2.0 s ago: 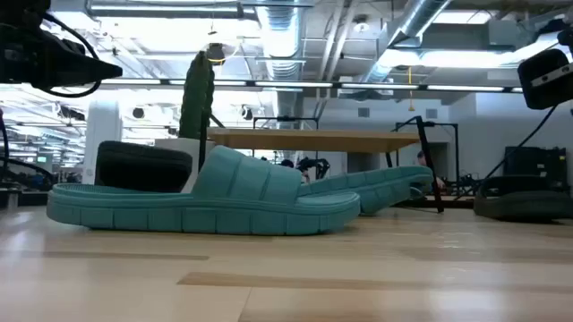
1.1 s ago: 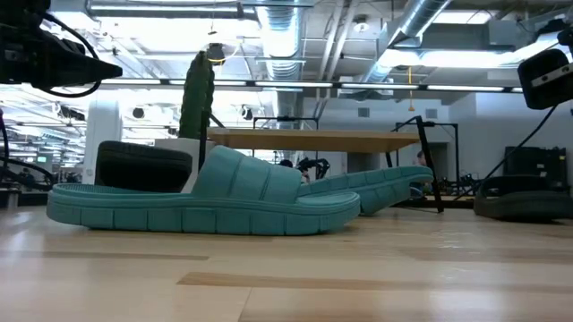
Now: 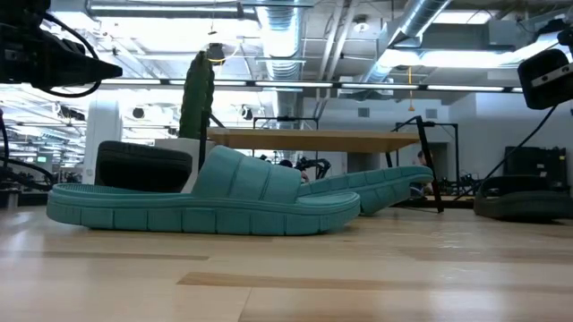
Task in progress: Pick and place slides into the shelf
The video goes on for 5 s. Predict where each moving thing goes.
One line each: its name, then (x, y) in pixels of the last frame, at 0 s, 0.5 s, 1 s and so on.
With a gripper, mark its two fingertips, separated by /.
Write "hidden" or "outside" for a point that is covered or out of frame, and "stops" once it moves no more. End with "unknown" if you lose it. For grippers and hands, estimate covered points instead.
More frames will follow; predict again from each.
robot's right gripper: outside outside outside outside (555, 42)/(555, 42) (484, 7)/(484, 7) outside outside outside outside (504, 26)/(504, 26)

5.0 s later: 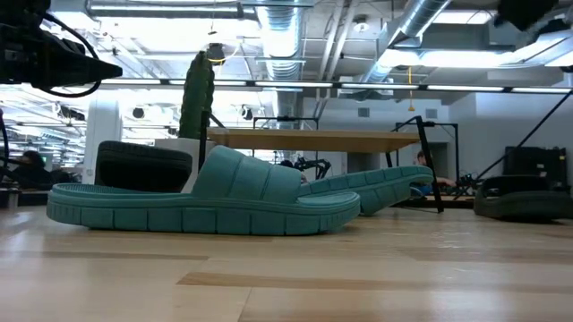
black slide sandal: (525, 199) (525, 199) (525, 199) (525, 199) (525, 199) (525, 199) (526, 199) (537, 196) (554, 182) (540, 125) (495, 97)
robot's right gripper: (504, 26)/(504, 26) (543, 76)/(543, 76) (555, 148)/(555, 148) (564, 175)/(564, 175) (554, 181)/(546, 180) (548, 199)/(533, 191) (551, 238)/(535, 222) (536, 232)/(535, 229) outside (562, 118)/(562, 118) (507, 79)/(507, 79)

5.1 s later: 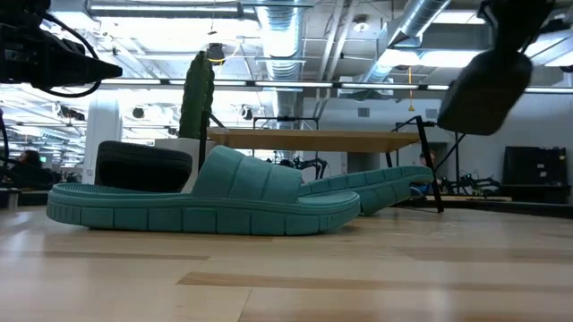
black slide sandal: (484, 93) (439, 82) (390, 75) (358, 88) (351, 96) (344, 102) (339, 102) (339, 108) (339, 118) stops
robot's right gripper: (496, 76)/(495, 76) (443, 71)/(443, 71) (391, 57)/(391, 57) (348, 87)/(348, 87) (344, 96)/(344, 96) (350, 96)/(350, 96) (349, 93)/(349, 93) (350, 101)/(349, 101) (345, 115)/(345, 115) (342, 116)/(342, 116) (346, 124)/(345, 123)

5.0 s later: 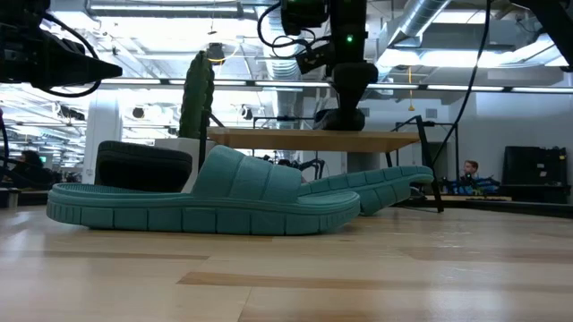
robot's left gripper: (121, 73)/(121, 73) (121, 73)/(121, 73) (121, 73)/(121, 73) (121, 73)/(121, 73) (121, 73)/(121, 73) (121, 73)/(121, 73) (121, 73)/(121, 73) (120, 71)/(120, 71) (86, 44)/(86, 44) (83, 86)/(83, 86) outside
robot's right gripper: (346, 124)/(345, 123) (343, 124)/(341, 122) (349, 125)/(344, 120) (355, 116)/(346, 110) (338, 45)/(335, 47) outside outside outside outside/(411, 21) outside/(412, 29) (422, 16)/(416, 46)

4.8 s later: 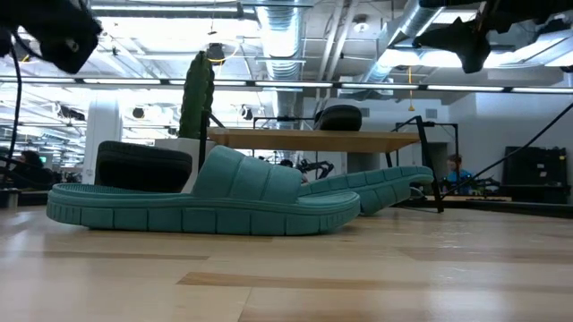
black slide sandal: (143, 173) (143, 173) (143, 173) (143, 173) (143, 173) (143, 173) (145, 172) (149, 173) (140, 148) (158, 89) (135, 51)
robot's left gripper: (102, 27)/(102, 27) (125, 26)/(125, 26) (155, 69)/(150, 69) (175, 82)/(158, 100) (141, 105)/(113, 128) (133, 131)/(108, 155) (141, 141)/(118, 165) (147, 154)/(132, 170) (140, 123)/(137, 126) (181, 29)/(180, 30) outside
robot's right gripper: (420, 8)/(414, 41) (424, 25)/(418, 54) (433, 55)/(427, 78) (448, 83)/(440, 100) (456, 90)/(446, 106) (459, 93)/(448, 108) (460, 94)/(448, 109) (460, 96)/(449, 110) (460, 96)/(449, 110) (461, 98)/(450, 112) (474, 118)/(467, 132)

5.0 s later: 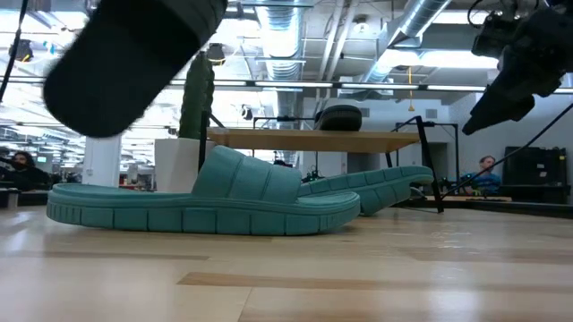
black slide sandal: (135, 51) (114, 85) (92, 113) (75, 129) (60, 143) (45, 158) (38, 167) (32, 175) stops
teal slide sandal: (206, 199) (203, 197) (190, 181) (145, 188) (118, 198) stops
robot's left gripper: outside outside (153, 47)/(155, 44) (132, 85)/(133, 84) (115, 95)/(118, 94) (82, 98)/(87, 101) (98, 104)/(102, 109) (134, 30)/(141, 18) outside (32, 40)/(10, 19) outside
robot's right gripper: (474, 118)/(467, 132) (476, 118)/(469, 133) (479, 118)/(471, 134) (479, 117)/(472, 134) (479, 117)/(472, 134) (477, 116)/(472, 133) (462, 92)/(456, 115) (434, 27)/(427, 63) outside/(361, 27) outside/(337, 26) (342, 30)/(350, 53)

